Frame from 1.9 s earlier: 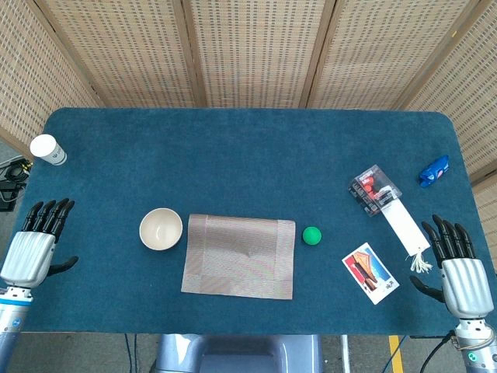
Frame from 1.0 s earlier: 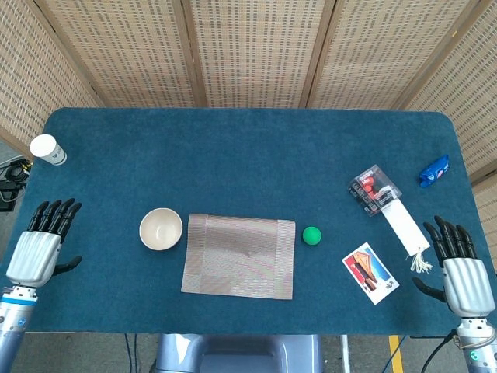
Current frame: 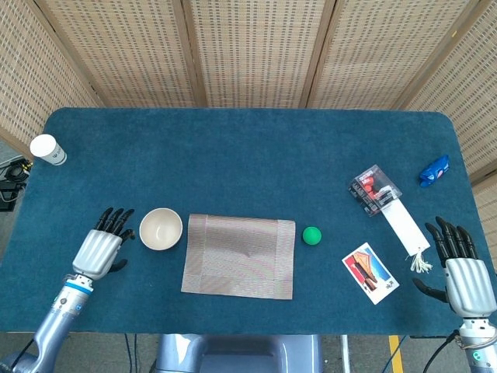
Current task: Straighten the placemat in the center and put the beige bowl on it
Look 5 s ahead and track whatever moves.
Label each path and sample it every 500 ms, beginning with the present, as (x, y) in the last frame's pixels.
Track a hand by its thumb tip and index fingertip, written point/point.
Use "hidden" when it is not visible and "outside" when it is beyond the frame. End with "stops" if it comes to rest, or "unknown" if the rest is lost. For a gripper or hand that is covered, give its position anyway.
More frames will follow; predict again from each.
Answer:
beige bowl: (161, 229) (161, 229) (157, 220) (143, 206) (125, 186) (120, 181) stops
left robot hand: (127, 261)/(134, 237) (150, 249)/(155, 237) (144, 240)/(148, 231) (130, 226)/(132, 220) (113, 205)/(114, 199) (111, 201)/(114, 184) (107, 212)/(114, 171) (103, 236)/(108, 189) (136, 256)/(149, 214) (164, 278)/(184, 241) (177, 291)/(201, 257)

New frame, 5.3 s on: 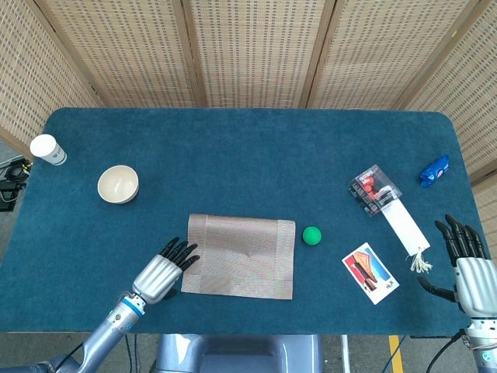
brown woven placemat: (239, 256) (240, 256) (243, 254) (245, 253) (244, 253) (243, 253) (242, 249) (241, 241) (240, 224) (239, 215) (240, 218)
left robot hand: (175, 291)/(200, 256) (183, 289)/(204, 259) (189, 285)/(208, 260) (193, 281)/(205, 265) (193, 277)/(197, 273) (194, 272)/(197, 267) (198, 228)/(201, 223) (198, 182)/(201, 175) (191, 151)/(194, 144) (180, 149)/(183, 131) (166, 166)/(172, 121)
right robot hand: (419, 277)/(435, 221) (419, 277)/(437, 221) (419, 277)/(438, 221) (419, 277)/(438, 221) (419, 277)/(437, 221) (419, 277)/(437, 221) (426, 273)/(448, 217) (435, 268)/(460, 213) (441, 266)/(468, 211) (441, 267)/(468, 211) (436, 269)/(461, 213)

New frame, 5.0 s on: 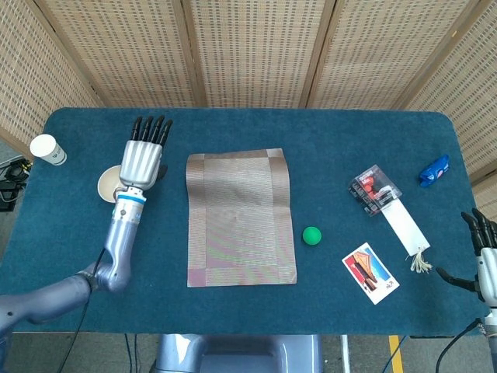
left robot hand: (166, 166)/(172, 121) (110, 231)/(111, 184) (84, 250)/(80, 202) (77, 252)/(72, 204) (75, 249)/(69, 201) (70, 246)/(63, 198) (68, 244)/(60, 196) (67, 243)/(58, 195) (67, 242)/(57, 194) (66, 241)/(55, 193) (63, 241)/(51, 192)
right robot hand: (436, 269)/(461, 213) (429, 272)/(449, 217) (410, 279)/(417, 228) (368, 287)/(360, 242) (328, 289)/(316, 246) (313, 286)/(304, 242) (303, 286)/(294, 240) (299, 286)/(291, 239) (297, 286)/(289, 240) (293, 287)/(285, 242) (290, 286)/(281, 241)

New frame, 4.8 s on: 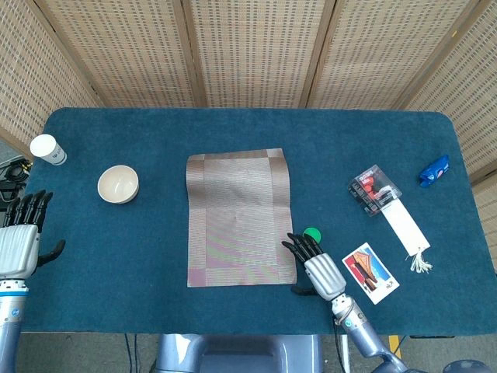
brown woven placemat: (240, 218) (240, 218) (239, 218) (239, 217) (238, 217) (239, 217) (244, 220) (255, 230) (273, 239) (297, 240) (312, 240)
left robot hand: (64, 241)/(53, 193) (61, 240)/(48, 192) (59, 239)/(44, 191) (58, 239)/(42, 190) (58, 239)/(42, 190) (58, 238)/(42, 190) (57, 237)/(42, 190) (61, 239)/(46, 192) (62, 241)/(48, 193) (64, 241)/(51, 194) (65, 242)/(53, 194)
right robot hand: (292, 288)/(282, 242) (288, 284)/(280, 238) (284, 277)/(280, 244) (281, 272)/(282, 253) (281, 267)/(283, 258) (285, 268)/(286, 261) (298, 274)/(296, 267) (319, 279)/(318, 271) (349, 274)/(346, 266) (384, 259)/(382, 250) (401, 244)/(399, 235)

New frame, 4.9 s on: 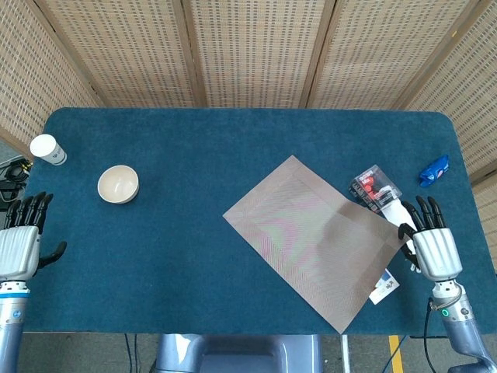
brown woven placemat: (312, 241) (312, 239) (323, 236) (325, 237) stops
left robot hand: (65, 242)/(53, 194) (65, 242)/(53, 194) (66, 242)/(54, 194) (71, 244)/(58, 195) (92, 244)/(86, 190) (147, 228)/(162, 180) (184, 225)/(206, 181) (211, 227)/(238, 186) (226, 225)/(252, 187) (235, 226)/(256, 192) (245, 221)/(261, 196)
right robot hand: (403, 246)/(401, 238) (395, 232)/(394, 225) (412, 225)/(412, 216) (433, 241)/(444, 198) (450, 251)/(473, 207) (452, 251)/(477, 206) (459, 248)/(488, 204) (467, 246)/(495, 203) stops

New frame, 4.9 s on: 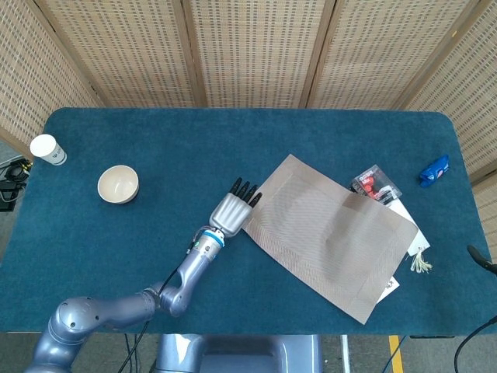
brown woven placemat: (327, 237) (328, 237) (325, 236) (312, 235) (289, 237) (273, 242) (264, 247) (258, 251) (255, 254) (246, 259) (242, 261)
left robot hand: (244, 221)/(261, 194) (251, 221)/(261, 202) (249, 222)/(258, 205) (237, 225)/(245, 210) (212, 237)/(221, 221) (201, 254)/(210, 241) (196, 269)/(204, 259) (190, 276)/(198, 266) (186, 278)/(194, 268) (177, 284)/(186, 274) (168, 285)/(188, 267)
right robot hand: (468, 246)/(495, 203) (466, 248)/(495, 204) (464, 248)/(494, 206) (462, 249)/(491, 207) (457, 253)/(483, 210) (450, 257)/(474, 214) (447, 260)/(469, 217) (445, 262)/(466, 219) (445, 263)/(465, 220) (442, 263)/(462, 221) (441, 264)/(460, 222)

